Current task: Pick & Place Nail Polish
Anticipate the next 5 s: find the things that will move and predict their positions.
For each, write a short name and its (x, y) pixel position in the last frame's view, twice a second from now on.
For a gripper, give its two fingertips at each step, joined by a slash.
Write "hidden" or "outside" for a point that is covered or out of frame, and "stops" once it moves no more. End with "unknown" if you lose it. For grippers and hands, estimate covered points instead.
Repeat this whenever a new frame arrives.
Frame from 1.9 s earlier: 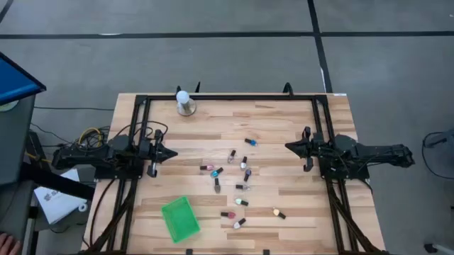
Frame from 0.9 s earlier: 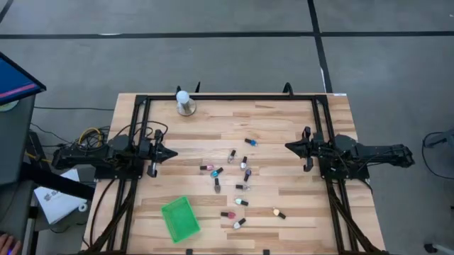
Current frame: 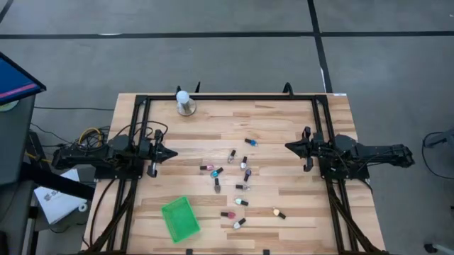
robot's left gripper: (178, 154)/(178, 154) (178, 154)/(178, 154) (178, 154)/(178, 154) (177, 153)/(177, 153) (163, 134)/(163, 134) (166, 116)/(165, 117) (206, 132)/(206, 132) (197, 146)/(197, 150) (196, 156)/(197, 168) (205, 159)/(205, 171) (205, 164)/(206, 175)

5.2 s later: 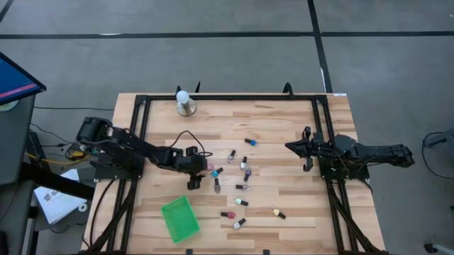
light pink nail polish bottle: (207, 168) (207, 168) (209, 166) (210, 166) (210, 166) (210, 166) (210, 165) (209, 163) (204, 169) (191, 192) (178, 216)
robot's left gripper: (205, 165)/(205, 176) (204, 169)/(205, 175) (204, 169)/(205, 170) (205, 160)/(206, 161) (208, 156)/(212, 164) (206, 158)/(211, 167) (206, 160)/(209, 166) (207, 165)/(208, 166) (203, 167)/(203, 169) (178, 205)/(177, 207) (174, 220)/(173, 223)

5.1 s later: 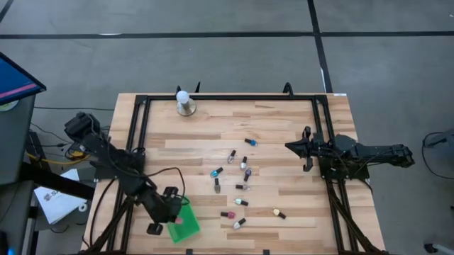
robot's left gripper: (176, 218)/(175, 221) (181, 211)/(180, 213) (178, 215)/(177, 219) (179, 210)/(176, 219) (202, 154)/(205, 165) (222, 152)/(226, 163) (220, 157)/(225, 168) (218, 162)/(223, 173) (218, 167)/(219, 170) (214, 165)/(215, 166) (203, 172)/(204, 174)

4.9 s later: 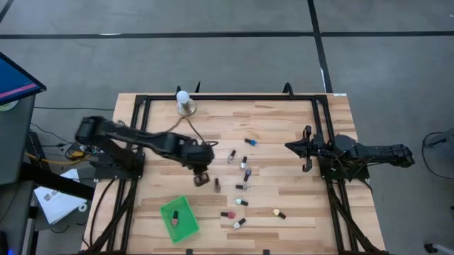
robot's left gripper: (207, 167)/(207, 169) (185, 208)/(184, 211) (191, 223)/(190, 226) (187, 228)/(186, 231) (188, 227)/(186, 230) (190, 223)/(187, 230) (201, 190)/(199, 204) (222, 164)/(215, 175) (224, 175)/(215, 183) (223, 181)/(214, 187) (218, 183)/(212, 187)

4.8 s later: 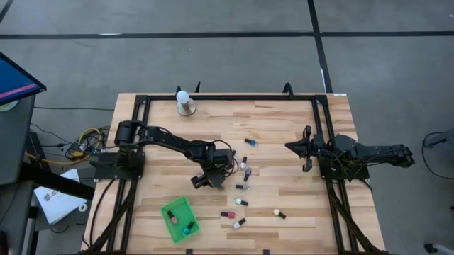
taupe nail polish bottle: (217, 186) (219, 186) (220, 183) (207, 193) (193, 204) (184, 211) (181, 215) stops
robot's left gripper: (220, 182)/(212, 187) (219, 184)/(216, 186) (219, 181)/(217, 183) (214, 182)/(213, 185) (187, 205)/(186, 208) (177, 208)/(176, 211) (178, 214)/(176, 216) stops

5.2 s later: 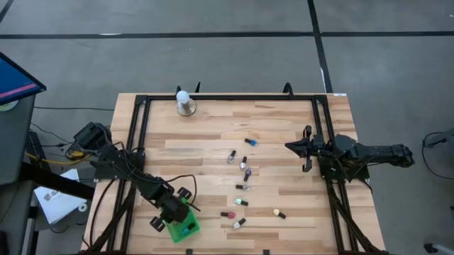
dark pink nail polish bottle: (228, 215) (228, 215) (228, 215) (228, 215) (228, 215) (228, 215) (228, 215) (220, 216) (204, 218) (187, 220) (178, 219)
robot's left gripper: (180, 216)/(176, 221) (190, 210)/(184, 220) (219, 173)/(217, 185) (226, 180)/(226, 191) (228, 198)/(227, 209) (230, 210)/(229, 221) (226, 210)/(225, 220) (225, 212)/(225, 214) (225, 208)/(225, 210) (187, 215)/(187, 217) (168, 224)/(169, 226)

